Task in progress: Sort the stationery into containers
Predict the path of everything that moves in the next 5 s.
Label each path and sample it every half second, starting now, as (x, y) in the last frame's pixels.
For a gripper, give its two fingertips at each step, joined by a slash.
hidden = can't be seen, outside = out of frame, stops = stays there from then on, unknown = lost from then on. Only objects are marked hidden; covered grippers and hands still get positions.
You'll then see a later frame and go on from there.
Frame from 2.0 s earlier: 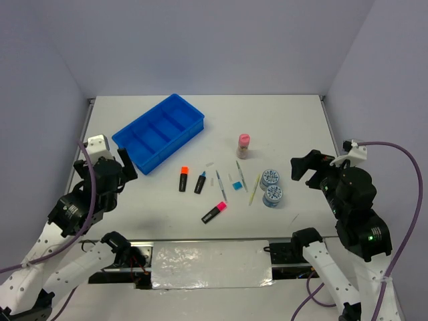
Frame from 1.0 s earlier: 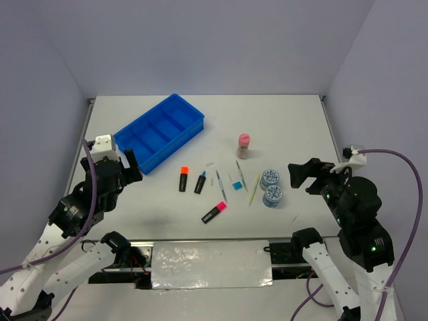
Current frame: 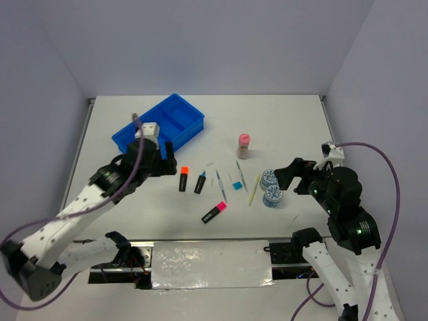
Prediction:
black highlighter with blue tip: (200, 183) (200, 183) (200, 183) (199, 183) (193, 184) (174, 164) (155, 174) (153, 174) (153, 174) (154, 174) (159, 174)
robot's left gripper: (152, 162)/(176, 162) (182, 176)/(202, 178) (191, 181)/(207, 184) (195, 183)/(204, 185) (190, 186)/(198, 188) (171, 166)/(180, 167) (151, 176)/(160, 179) stops
robot's right gripper: (275, 168)/(298, 170) (268, 170)/(289, 170) (267, 171)/(288, 170) (267, 170)/(287, 170) (261, 168)/(280, 168) (240, 172)/(257, 173) (237, 170)/(248, 179) (237, 178)/(245, 187) (237, 180)/(244, 189) (239, 183)/(243, 188) (238, 177)/(242, 182)

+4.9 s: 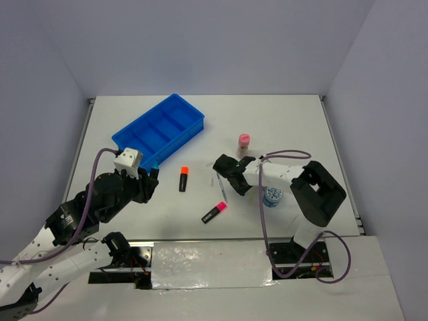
black highlighter with blue tip: (154, 174) (174, 176) (200, 185) (199, 191) (199, 194) (196, 194) (196, 193) (197, 193) (198, 192) (197, 191) (195, 190)
blue highlighter cap: hidden (227, 149) (214, 143) (208, 160) (203, 166) (200, 165) (199, 165) (200, 165) (198, 168) (197, 168) (194, 172)
robot's left gripper: (150, 177)/(159, 180) (169, 178)/(177, 182) (201, 184)/(203, 189) (201, 189)/(200, 197) (201, 193)/(199, 201) (198, 191)/(197, 199) (199, 192)/(198, 200) (200, 191)/(199, 199) (201, 190)/(200, 197) (199, 189)/(198, 196) (198, 187)/(197, 195)
robot's right gripper: (239, 183)/(243, 188) (227, 155)/(233, 157) (211, 143)/(213, 138) (207, 162)/(206, 154) (202, 168)/(200, 160) (199, 169)/(198, 162) (199, 163)/(198, 156) (199, 167)/(198, 160) (197, 170)/(195, 162) (196, 170)/(195, 163) (194, 174)/(192, 167)

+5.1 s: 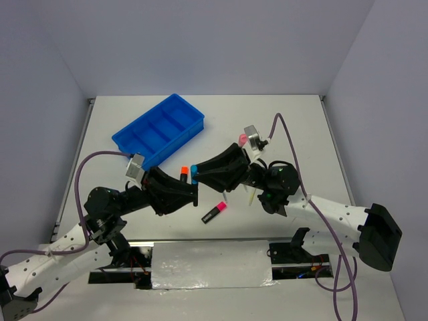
black highlighter with blue tip: (195, 190) (193, 187) (193, 180) (186, 168) (186, 165) (186, 162) (185, 161) (185, 165) (188, 182) (188, 190) (186, 191)
blue highlighter cap: (194, 173) (193, 171) (193, 165) (186, 155) (187, 152) (186, 150) (185, 149) (185, 153) (187, 171) (187, 181) (185, 182)
robot's left gripper: (197, 187)/(197, 195) (195, 184)/(196, 192) (194, 178)/(196, 186) (185, 166)/(190, 174) (185, 165)/(190, 171) (185, 163)/(190, 170) (184, 163)/(190, 169) (179, 163)/(189, 180) (191, 176)/(196, 199) (196, 186)/(196, 202) (198, 194)/(198, 200)
robot's right gripper: (194, 175)/(192, 167) (194, 183)/(190, 165) (198, 181)/(195, 157) (192, 165)/(202, 151) (179, 162)/(192, 151) (180, 159)/(187, 155) (178, 157)/(183, 154) (179, 159)/(183, 155) (181, 178)/(183, 171) (182, 193)/(182, 186) (179, 192)/(179, 185)

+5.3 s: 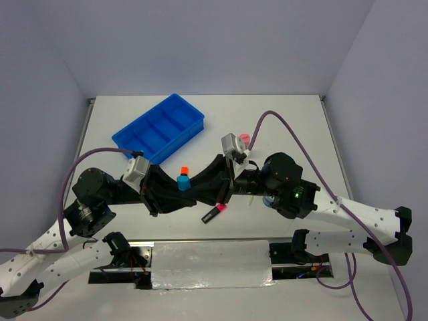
black highlighter with blue tip: (185, 191) (186, 189) (187, 189) (191, 189) (193, 189) (193, 191) (198, 192) (195, 193) (192, 191) hidden hidden
blue highlighter cap: (184, 183) (184, 180) (185, 180) (190, 180) (192, 179) (192, 181) (198, 183) (195, 184) (191, 183) (187, 182) (184, 178)
robot's left gripper: (198, 194)/(198, 201) (197, 188)/(198, 194) (198, 192)/(198, 199) (201, 192)/(201, 198) (201, 190)/(201, 197) (201, 190)/(201, 196) (206, 193)/(206, 199) (202, 194)/(202, 200) (198, 193)/(198, 199) (194, 189)/(195, 195) (191, 184)/(191, 189)
robot's right gripper: (179, 191)/(179, 185) (182, 203)/(183, 176) (192, 194)/(197, 166) (179, 184)/(185, 156) (177, 174)/(180, 164) (179, 174)/(180, 169) (187, 179)/(187, 174) (182, 183)/(182, 177) (180, 183)/(180, 178) (174, 181)/(173, 176) (172, 177)/(171, 173)

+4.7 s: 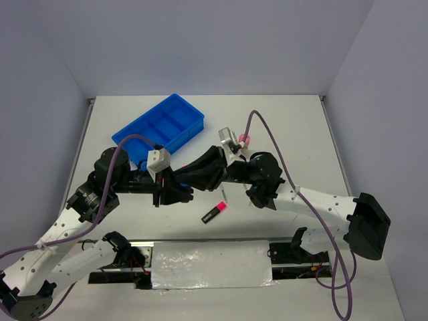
black highlighter with blue tip: hidden hidden hidden (167, 144) (134, 137) (132, 146) (136, 153) hidden (135, 152) stops
blue highlighter cap: (185, 181) (184, 176) (185, 173) (168, 137) hidden hidden hidden hidden (132, 146) stops
black highlighter with orange cap: (183, 179) hidden hidden (183, 179) (183, 179) (183, 179) (183, 179) (183, 179) (183, 179) (183, 179) (169, 166)
robot's left gripper: (193, 189)/(193, 194) (190, 183)/(191, 189) (191, 181)/(191, 187) (179, 146)/(182, 150) (124, 132)/(128, 129) (129, 148)/(133, 145) (128, 150)/(141, 138) (158, 140)/(181, 132) (169, 172)/(191, 171) (176, 179)/(189, 178) (177, 179)/(184, 179)
robot's right gripper: (173, 181)/(172, 176) (173, 178)/(173, 174) (173, 175)/(173, 171) (199, 143)/(211, 135) (237, 154)/(254, 150) (232, 164)/(249, 160) (229, 165)/(246, 160) (237, 164)/(257, 160) (243, 171)/(262, 167) stops

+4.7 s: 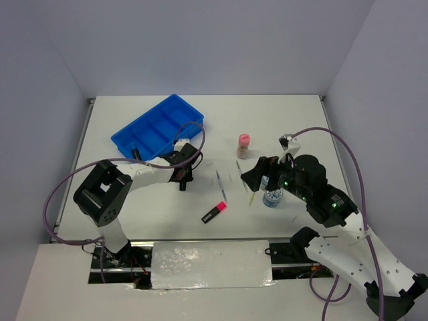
black highlighter with orange cap: (183, 179) (156, 154) (135, 141) (135, 148) (136, 153) stops
robot's left gripper: (179, 178)/(187, 177) (169, 152)/(177, 150) (128, 142)/(135, 137) (124, 149)/(138, 137) (148, 133)/(170, 125) (180, 148)/(204, 152) (199, 177)/(219, 188) (198, 201)/(214, 213) (203, 206)/(215, 216) (204, 214)/(210, 218) (153, 155)/(160, 153)
robot's right gripper: (241, 174)/(261, 170) (241, 174)/(261, 169) (241, 174)/(261, 170) (241, 175)/(261, 170) (247, 167)/(268, 164) (256, 160)/(279, 158) (267, 163)/(292, 162) (263, 169)/(285, 166) (259, 168)/(280, 164) (258, 169)/(280, 165) (254, 165)/(275, 161)

